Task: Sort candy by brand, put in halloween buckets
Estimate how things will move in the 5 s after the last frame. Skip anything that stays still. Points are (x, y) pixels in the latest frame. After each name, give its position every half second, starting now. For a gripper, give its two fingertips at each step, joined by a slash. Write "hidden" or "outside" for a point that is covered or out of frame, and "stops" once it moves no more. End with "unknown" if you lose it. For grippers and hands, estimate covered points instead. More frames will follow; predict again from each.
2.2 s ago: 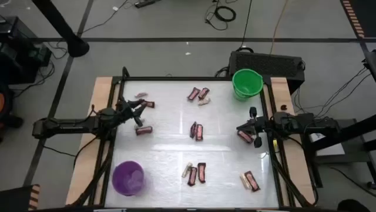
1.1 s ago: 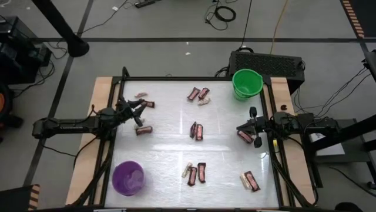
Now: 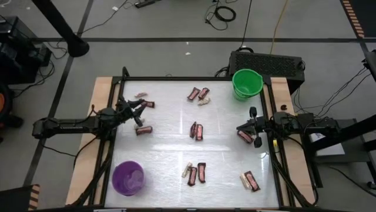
robot's left gripper: (145, 100)/(147, 104) (145, 100)/(148, 104) (145, 100)/(147, 104) (145, 100)/(147, 104) (144, 98)/(146, 101) (150, 107)/(152, 112) (161, 113)/(162, 118) (163, 116)/(164, 121) stops
robot's right gripper: (236, 128)/(236, 128) (236, 128)/(236, 128) (236, 128)/(236, 128) (238, 125)/(238, 125) (235, 120)/(235, 120) (222, 129)/(222, 126) (199, 143)/(199, 138) (198, 142)/(198, 137) (200, 141)/(200, 136) (199, 134)/(199, 134) (206, 118)/(206, 118)

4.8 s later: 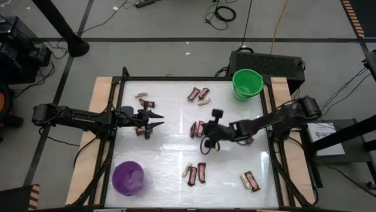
robot's right gripper: (202, 123)/(202, 123) (202, 131)/(202, 129) (199, 140)/(200, 130) (200, 135)/(201, 129) (199, 129)/(199, 129) (218, 101)/(218, 101) (242, 79)/(242, 79) (252, 80)/(252, 80) (252, 80)/(253, 79) (240, 75)/(247, 73) (202, 84)/(206, 80)

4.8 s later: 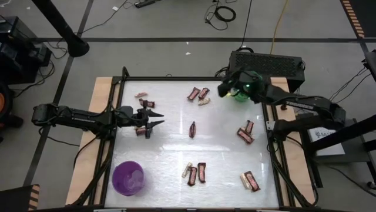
robot's left gripper: (164, 116)/(165, 121) (159, 107)/(161, 112) (149, 97)/(152, 101) stops
robot's right gripper: (218, 76)/(224, 73) (185, 95)/(188, 90) (162, 103)/(166, 98) (152, 103)/(156, 99) (152, 104)/(155, 101) (152, 107)/(154, 104) (152, 107)/(153, 106) (149, 104)/(151, 101) (148, 108)/(153, 101) (150, 105)/(151, 104) (152, 101)/(152, 101)

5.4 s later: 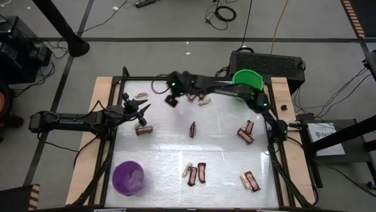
robot's right gripper: (174, 89)/(174, 89) (222, 78)/(222, 78) (249, 81)/(249, 81) (245, 81)/(248, 80) (207, 83)/(210, 80) (201, 94)/(204, 91) (199, 99)/(205, 94) (201, 102)/(205, 98) (204, 99)/(204, 99) (213, 88)/(213, 88) (230, 78)/(230, 78)

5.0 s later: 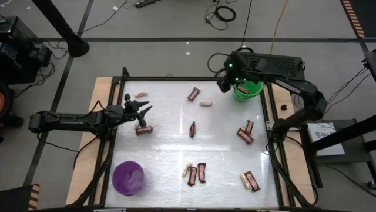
robot's right gripper: (229, 78)/(229, 78) (245, 74)/(245, 74) (217, 95)/(217, 95) (213, 122)/(216, 116) (217, 125)/(219, 117) (217, 119)/(219, 112) (218, 117)/(219, 112) (220, 109)/(220, 109) (236, 88)/(236, 88) (247, 82)/(247, 82) (247, 82)/(249, 81)

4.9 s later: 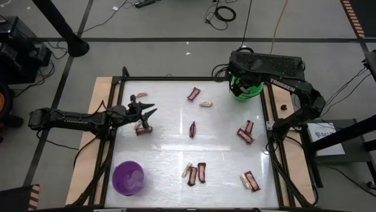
robot's right gripper: (247, 82)/(248, 81) (245, 83)/(249, 80) (230, 106)/(234, 103) (238, 133)/(241, 130) (247, 148)/(256, 141) (246, 145)/(255, 138) (248, 144)/(256, 137) (250, 143)/(254, 140) (255, 144)/(255, 144) (238, 141)/(238, 141) (235, 99)/(235, 99)

